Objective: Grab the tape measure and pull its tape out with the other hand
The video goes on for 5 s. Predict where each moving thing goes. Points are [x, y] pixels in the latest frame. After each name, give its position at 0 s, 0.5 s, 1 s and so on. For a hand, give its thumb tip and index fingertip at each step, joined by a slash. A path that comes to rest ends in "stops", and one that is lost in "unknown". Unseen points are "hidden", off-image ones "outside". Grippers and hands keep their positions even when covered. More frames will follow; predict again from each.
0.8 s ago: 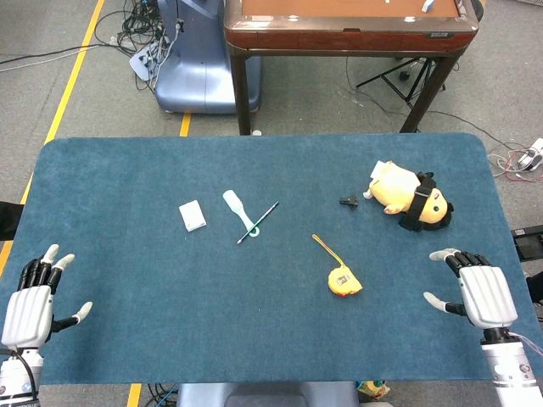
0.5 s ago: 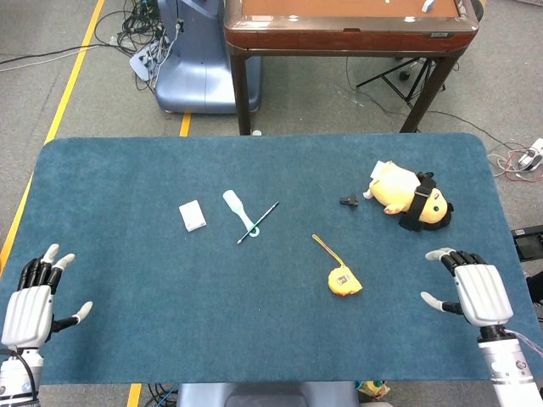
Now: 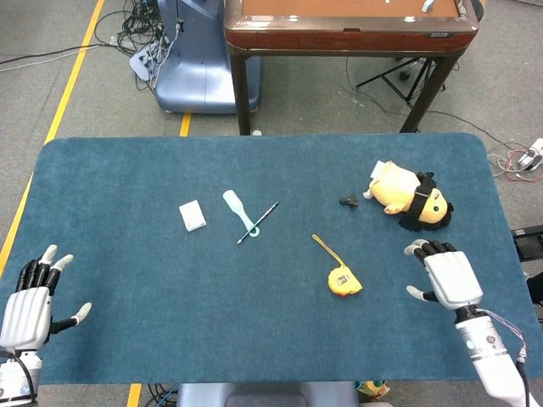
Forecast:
yellow tape measure: [344, 282] [344, 282] [344, 282] [329, 282] [311, 274] [301, 268] [301, 268] [301, 268] [292, 265] [272, 254] [252, 249]
left robot hand: [90, 304]/[71, 257] [85, 306]/[66, 258] [83, 306]/[63, 258] [83, 306]/[63, 259] [80, 306]/[59, 259] [78, 306]/[57, 259] [80, 307]/[59, 259] [80, 306]/[59, 259] [90, 299]/[72, 251] [137, 278]/[124, 230] [170, 268]/[155, 219]
right robot hand: [407, 288]/[405, 252] [384, 285]/[371, 237] [367, 281]/[350, 233] [344, 286]/[322, 239] [315, 285]/[294, 238] [300, 283]/[283, 241] [305, 283]/[290, 248] [305, 282]/[293, 252] [294, 278]/[285, 248] [276, 268]/[267, 235] [256, 265]/[249, 230]

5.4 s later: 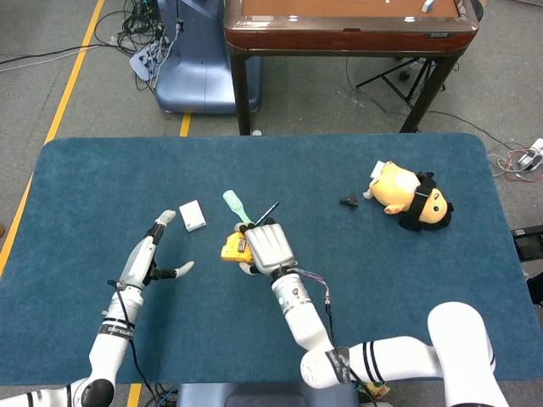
yellow tape measure: [237, 248] [230, 248] [223, 249] [220, 251] [221, 252] [223, 252] [227, 252] [231, 248] [237, 247] [253, 247] [288, 250]
left robot hand: [193, 263]/[175, 213] [205, 262]/[185, 213] [212, 263]/[193, 215] [213, 263]/[193, 216] [209, 262]/[189, 216] [199, 257]/[183, 217] [187, 249]/[178, 220] [182, 247]/[180, 239] [179, 248]/[177, 245] [169, 244]/[168, 240] [145, 239]/[144, 236]
right robot hand: [240, 264]/[235, 228] [232, 263]/[229, 228] [225, 265]/[223, 230] [222, 267]/[220, 232] [224, 267]/[221, 232] [226, 267]/[224, 232] [229, 267]/[227, 232] [234, 264]/[231, 230] [239, 262]/[236, 228] [255, 261]/[252, 228] [289, 265]/[286, 231]

